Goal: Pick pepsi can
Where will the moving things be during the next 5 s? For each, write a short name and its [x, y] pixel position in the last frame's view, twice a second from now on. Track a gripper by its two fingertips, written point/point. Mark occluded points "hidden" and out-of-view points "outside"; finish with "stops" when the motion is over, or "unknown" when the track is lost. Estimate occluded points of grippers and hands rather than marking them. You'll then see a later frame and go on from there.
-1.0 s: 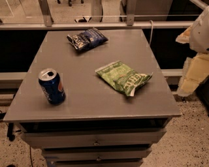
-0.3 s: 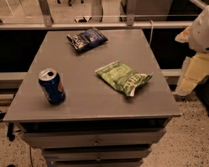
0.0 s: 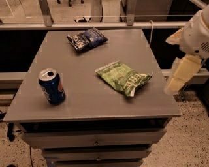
blue pepsi can: [52, 87] [52, 87] [52, 87] [52, 87] [52, 87] [52, 87] [52, 87] [52, 86] [52, 84] [51, 79] [43, 69]
robot gripper: [168, 91]/[167, 41] [132, 92]/[136, 47] [95, 95]/[104, 52] [89, 94]/[99, 50] [80, 98]/[89, 56] [68, 103]/[76, 64] [58, 107]/[65, 69] [49, 100]/[58, 74] [46, 95]/[56, 75] [46, 91]/[55, 71] [37, 82]/[48, 61]

